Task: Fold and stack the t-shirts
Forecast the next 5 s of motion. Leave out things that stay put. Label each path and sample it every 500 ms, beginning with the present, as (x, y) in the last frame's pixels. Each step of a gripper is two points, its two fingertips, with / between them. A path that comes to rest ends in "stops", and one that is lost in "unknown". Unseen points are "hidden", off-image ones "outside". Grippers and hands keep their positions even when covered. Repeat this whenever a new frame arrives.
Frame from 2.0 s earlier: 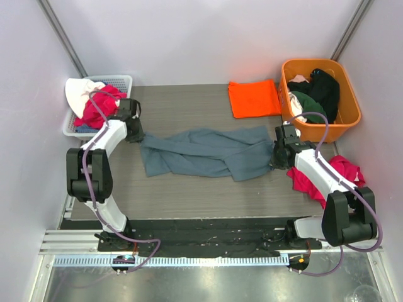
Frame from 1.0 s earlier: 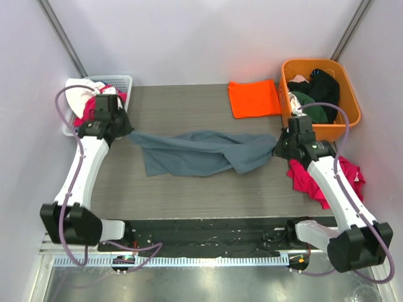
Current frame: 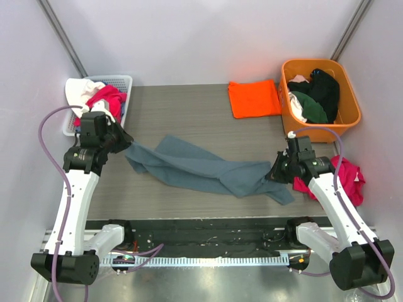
blue-gray t-shirt: (207, 172) (207, 172) (207, 171) (210, 169) (229, 130) (223, 129) (217, 150) (210, 163) (212, 70) (211, 109) (211, 136)
robot's left gripper: (132, 138)/(132, 138) (132, 139)/(132, 139) (132, 139)/(132, 139) (131, 135)/(131, 135) (112, 84)/(112, 84) (98, 99)/(98, 99) (53, 115)/(53, 115) (129, 72)/(129, 72) (97, 42)/(97, 42) (135, 139)/(135, 139) (138, 157)/(138, 157)
robot's right gripper: (268, 178)/(268, 178) (267, 182)/(271, 183) (270, 178)/(270, 178) (274, 153)/(274, 153) (290, 75)/(290, 75) (320, 72)/(320, 72) (377, 81)/(377, 81) (280, 57)/(280, 57) (318, 17)/(318, 17) (265, 142)/(265, 142) (269, 149)/(269, 149)

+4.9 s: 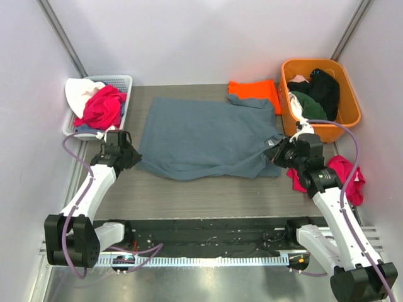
blue-gray t-shirt: (210, 137) (215, 132) (211, 135) (208, 173) (214, 132) (218, 104) (216, 121) (213, 135) (210, 148) (210, 151) (203, 132)
robot's left gripper: (139, 158)/(139, 158) (130, 143)/(130, 143) (78, 109)/(78, 109) (90, 107)/(90, 107) (129, 83)/(129, 83) (96, 60)/(96, 60) (129, 143)/(129, 143) (131, 163)/(131, 163) (136, 180)/(136, 180) (136, 188)/(136, 188) (128, 150)/(128, 150)
robot's right gripper: (267, 152)/(267, 152) (276, 142)/(276, 142) (338, 113)/(338, 113) (335, 106)/(335, 106) (281, 87)/(281, 87) (327, 45)/(327, 45) (280, 142)/(280, 142) (279, 166)/(279, 166) (276, 186)/(276, 186) (276, 195)/(276, 195) (282, 159)/(282, 159)

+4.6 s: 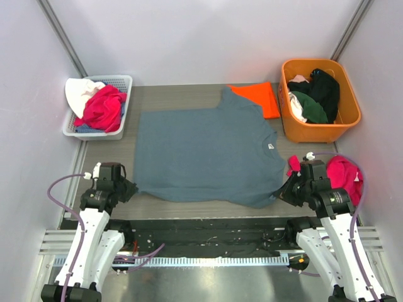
blue-gray t-shirt: (210, 151) (201, 127) (197, 131) (200, 156) (205, 166) (245, 57) (218, 136) (215, 147) (215, 150) (215, 146) (212, 124)
robot's left gripper: (136, 189)/(136, 189) (120, 125)/(120, 125) (64, 93)/(64, 93) (55, 97)/(55, 97) (134, 78)/(134, 78) (98, 33)/(98, 33) (133, 129)/(133, 129) (134, 151)/(134, 151) (131, 160)/(131, 160) (129, 166)/(129, 166) (81, 116)/(81, 116)
robot's right gripper: (276, 195)/(276, 195) (287, 133)/(287, 133) (331, 98)/(331, 98) (364, 100)/(364, 100) (278, 81)/(278, 81) (360, 14)/(360, 14) (284, 132)/(284, 132) (282, 161)/(282, 161) (281, 166)/(281, 166) (281, 168)/(281, 168) (328, 119)/(328, 119)

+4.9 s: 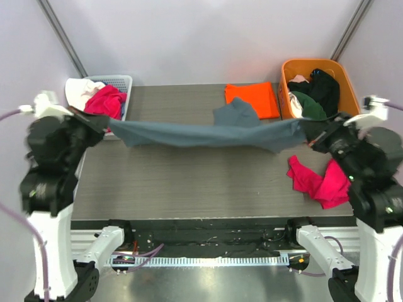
blue-gray t-shirt: (212, 129) (214, 113) (216, 97) (218, 82) (222, 104) (212, 135) (212, 138) (212, 142) (212, 142) (212, 139) (212, 136)
robot's left gripper: (107, 116)/(107, 116) (42, 153)/(42, 153) (110, 97)/(110, 97) (105, 39)/(105, 39) (118, 104)/(118, 104) (139, 153)/(139, 153) (138, 166)/(138, 166) (127, 181)/(127, 181) (126, 181)/(126, 181) (130, 157)/(130, 157) (134, 147)/(134, 147)
robot's right gripper: (304, 121)/(304, 121) (376, 138)/(376, 138) (306, 96)/(306, 96) (322, 35)/(322, 35) (300, 101)/(300, 101) (275, 157)/(275, 157) (274, 171)/(274, 171) (280, 183)/(280, 183) (281, 181)/(281, 181) (273, 164)/(273, 164) (269, 145)/(269, 145)

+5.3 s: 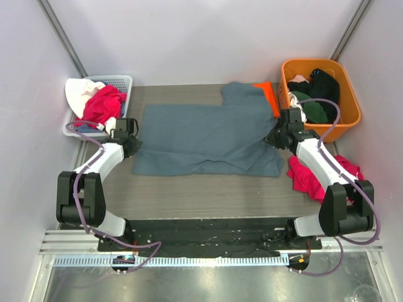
robot's left gripper: (135, 148)/(135, 148) (136, 146)/(136, 146) (136, 145)/(136, 145) (134, 145)/(134, 145) (132, 149)/(137, 146) (123, 140)/(138, 125) (124, 162)/(139, 147) (123, 164)/(138, 148) (123, 165)/(138, 149) stops
robot's right gripper: (267, 140)/(267, 140) (265, 133)/(265, 133) (264, 131)/(264, 131) (266, 131)/(266, 131) (261, 128)/(268, 132) (257, 124)/(269, 131) (245, 150)/(255, 154) (243, 150)/(251, 155) (242, 154)/(250, 158) (245, 157)/(246, 157) (244, 153)/(244, 153)

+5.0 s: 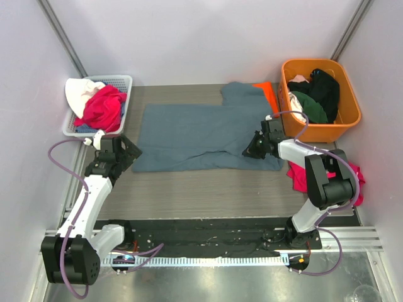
robot's left gripper: (122, 167)/(137, 151) (122, 168)/(137, 152) (122, 168)/(137, 153) (122, 169)/(137, 153) (122, 170)/(138, 155) (129, 173)/(145, 160) (130, 168)/(143, 157) (132, 168)/(143, 159) (137, 165)/(137, 165) (134, 164)/(135, 164) (133, 165)/(133, 165)
robot's right gripper: (244, 154)/(244, 154) (234, 141)/(234, 141) (228, 130)/(228, 130) (222, 131)/(222, 131) (216, 124)/(226, 129) (241, 127)/(254, 131) (253, 149)/(268, 153) (258, 154)/(273, 159) (261, 157)/(276, 161) (271, 162)/(286, 168) (272, 164)/(285, 169)

